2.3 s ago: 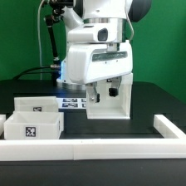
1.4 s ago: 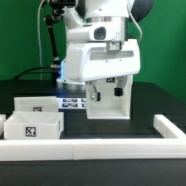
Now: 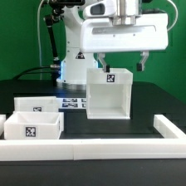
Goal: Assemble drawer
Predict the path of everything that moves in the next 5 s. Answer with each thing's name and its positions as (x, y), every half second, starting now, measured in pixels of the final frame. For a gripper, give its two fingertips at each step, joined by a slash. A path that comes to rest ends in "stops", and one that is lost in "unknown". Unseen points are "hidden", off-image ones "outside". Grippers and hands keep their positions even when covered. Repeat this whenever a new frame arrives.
white drawer housing: (110, 93) (110, 93) (110, 93) (110, 93) (109, 93) (108, 93) (109, 94) (114, 97) (119, 102) (120, 104) (125, 110)
gripper: (111, 70)/(138, 68) (114, 68)/(140, 67) (112, 67)/(137, 67) (114, 75)/(139, 75) (119, 78)/(136, 77) (127, 77)/(129, 77) (127, 78)/(129, 77) (135, 80)/(136, 80) (141, 84)/(143, 84) (142, 85)/(143, 85) (149, 91)/(151, 91)

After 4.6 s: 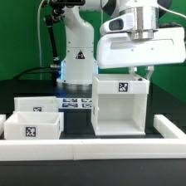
white drawer housing: (120, 105) (127, 111) (128, 111) (130, 111) (130, 110) (133, 109) (139, 109) (143, 110) (146, 111) (144, 112) (144, 112)
gripper: (143, 86)/(144, 86) (151, 92)/(153, 92) (155, 93)/(156, 92) (157, 91)/(160, 91) (154, 90)/(157, 89) (149, 89)/(152, 88) (150, 87)/(152, 87) (154, 93)/(156, 92) (155, 94)/(157, 93) (150, 92)/(165, 86) (138, 76)/(165, 65)

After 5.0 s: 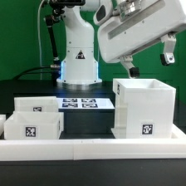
gripper: (138, 76)/(165, 65) (135, 76)/(165, 65) (108, 71)/(144, 67) (84, 75)/(118, 72) (48, 85)/(82, 83) (49, 93)/(82, 89) (40, 106)/(72, 103) (37, 111)/(69, 108) (38, 123)/(69, 121) (39, 130)/(68, 129) (54, 129)/(59, 129)

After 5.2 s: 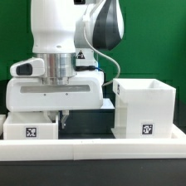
white drawer with knob: (32, 127) (35, 124) (39, 123) (47, 123) (57, 124) (65, 125) (76, 126) (85, 128) (90, 128) (94, 128) (98, 129)
gripper: (56, 129)/(58, 129) (56, 129)/(58, 128) (59, 122)/(61, 122) (62, 123)/(63, 123) (64, 122)/(65, 121) (64, 121)/(64, 121) (66, 121)/(66, 121) (74, 124)/(74, 123) (78, 124)/(78, 124) (84, 125)/(84, 124) (85, 125)/(85, 125)

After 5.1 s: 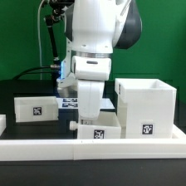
white drawer with knob: (99, 129) (102, 128) (103, 127) (106, 127) (109, 127) (111, 127) (114, 127) (114, 128) stops
gripper: (88, 125)/(88, 125) (89, 126)/(89, 125) (91, 124)/(91, 123) (91, 123)/(91, 123) (95, 124)/(94, 123) (95, 124)/(95, 123) (100, 124)/(100, 123) (99, 124)/(99, 123) (100, 122)/(98, 113) (92, 116)/(90, 107) (80, 116)/(78, 106)

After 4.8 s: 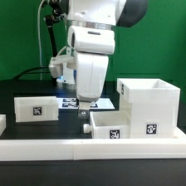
white drawer with knob: (113, 129) (113, 129) (114, 129) (115, 129) (115, 129) (116, 129) (116, 129) (120, 129) (125, 129) (135, 129) (146, 129)
gripper: (83, 116)/(80, 106) (76, 120)/(74, 109) (66, 127)/(65, 115) (78, 134)/(77, 121) (90, 135)/(90, 122) (91, 136)/(90, 123) (89, 138)/(89, 125) (94, 137)/(90, 126) (98, 136)/(95, 125) (109, 136)/(103, 125) (121, 136)/(114, 125)

